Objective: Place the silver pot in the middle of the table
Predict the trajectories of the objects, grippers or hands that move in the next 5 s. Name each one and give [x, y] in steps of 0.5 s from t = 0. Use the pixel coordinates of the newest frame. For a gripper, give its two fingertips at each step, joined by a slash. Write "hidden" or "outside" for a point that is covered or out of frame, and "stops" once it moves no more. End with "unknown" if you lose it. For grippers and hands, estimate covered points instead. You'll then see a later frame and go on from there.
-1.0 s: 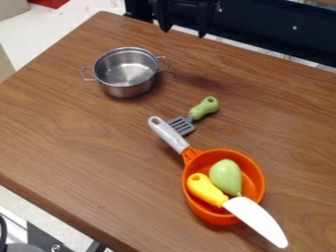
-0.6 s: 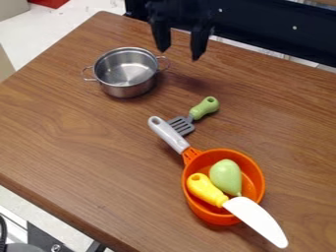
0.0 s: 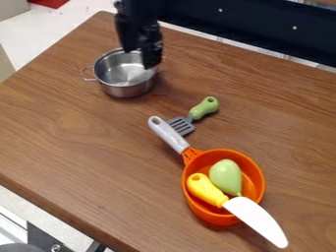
silver pot: [127, 72] [127, 72] [127, 72] [127, 71] [127, 67] [135, 61] [166, 52] [200, 52] [210, 57] [212, 62] [214, 65]
black robot gripper: [129, 51]/[152, 68] [117, 54]/[134, 73] [114, 68]/[124, 91] [118, 80]/[120, 102] [124, 86]/[126, 93] [129, 79]/[129, 86] [157, 72]/[156, 77] [191, 72]/[188, 78] [200, 72]/[194, 81] [202, 69]/[193, 83] [197, 61]/[188, 78]

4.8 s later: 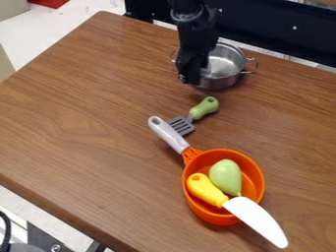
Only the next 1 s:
black robot gripper: [203, 67]/[192, 84] [189, 52]/[182, 70] [176, 36]/[171, 55]

